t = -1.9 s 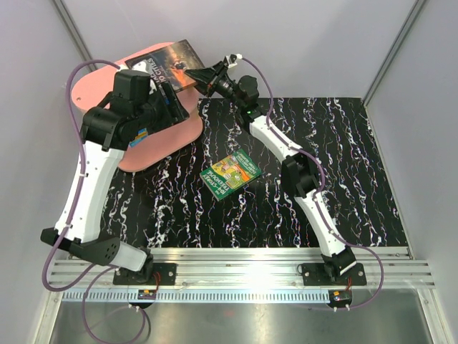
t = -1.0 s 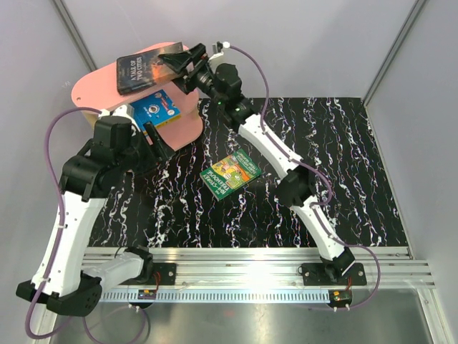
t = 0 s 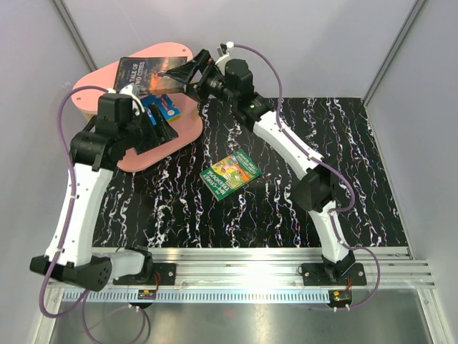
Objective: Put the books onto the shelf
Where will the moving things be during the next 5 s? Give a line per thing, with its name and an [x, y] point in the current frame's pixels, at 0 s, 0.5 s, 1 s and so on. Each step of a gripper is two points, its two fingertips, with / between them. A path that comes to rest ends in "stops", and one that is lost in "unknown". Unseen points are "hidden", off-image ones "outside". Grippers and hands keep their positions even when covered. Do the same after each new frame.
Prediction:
dark A Tale of Two Cities book: [150, 76] [151, 69] [152, 63] [154, 58] [156, 52] stops
green Treehouse book: [230, 174] [230, 174] [230, 174] [230, 174] [230, 174] [230, 174] [230, 174] [230, 174] [229, 175] [224, 180] [220, 183]
robot's left gripper: [159, 142]/[176, 134] [167, 111]/[182, 103] [170, 100]/[182, 90] [182, 84]/[192, 69] [196, 73]/[207, 52] [198, 81]/[210, 62] [201, 151]/[221, 143] [199, 185]/[220, 177] [204, 195]/[224, 185] [202, 192]/[222, 181] [198, 183]/[212, 176]
robot's right gripper: [168, 74]/[180, 88] [171, 71]/[182, 86] [174, 72]/[184, 87] [192, 96]/[204, 110] [241, 123]/[254, 134] [253, 146]/[268, 159] [256, 172]/[274, 185] [256, 155]/[272, 167] [243, 153]/[257, 166] [234, 165]/[249, 174] [241, 189]/[247, 193]

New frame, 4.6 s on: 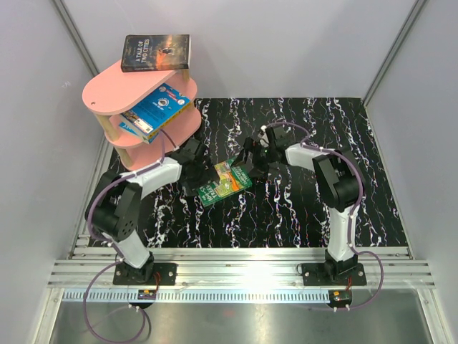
green Treehouse book: [222, 182] [219, 184] [216, 185] [215, 185] [222, 177] [213, 150] [215, 141] [213, 144] [212, 145] [212, 134] [199, 79]
robot's left gripper: [200, 193]/[218, 183] [197, 184]/[211, 177] [193, 185]/[208, 177] [182, 190]/[200, 176] [179, 196]/[195, 178] [187, 187]/[203, 169] [182, 167]/[195, 147] [176, 167]/[185, 147] [186, 162]/[196, 144] [194, 132]/[196, 127] [181, 69]/[183, 65]
robot's right gripper: [233, 168]/[247, 177] [242, 197]/[244, 199] [241, 199]/[241, 199] [239, 191]/[239, 191] [242, 185]/[242, 185] [233, 164]/[233, 164] [235, 162]/[235, 162] [231, 164]/[231, 164] [231, 164]/[231, 164] [228, 154]/[231, 167] [257, 165]/[258, 178]

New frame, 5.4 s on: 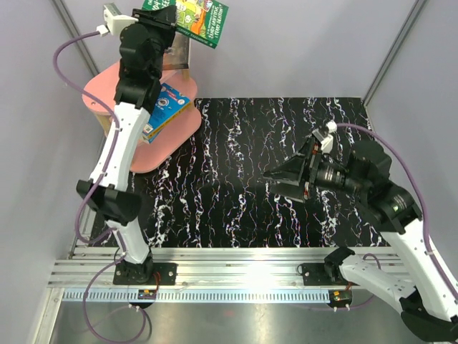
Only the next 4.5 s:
green Treehouse book: [184, 16] [161, 26] [155, 34] [157, 44] [156, 48] stops
robot's left gripper: [169, 12]/[170, 7] [147, 32]/[148, 27] [143, 35]/[144, 30] [145, 51]/[149, 35] [129, 61]/[134, 33] [117, 70]/[123, 42] [115, 128]/[128, 104] [124, 186]/[146, 173] [131, 182]/[154, 176] [135, 171]/[159, 168]
robot's right gripper: [264, 174]/[271, 187] [267, 168]/[275, 182] [267, 171]/[274, 185] [267, 171]/[274, 186] [267, 170]/[272, 186] [266, 169]/[271, 186] [270, 159]/[280, 170] [293, 168]/[309, 170] [314, 178]/[332, 182] [312, 181]/[329, 189]

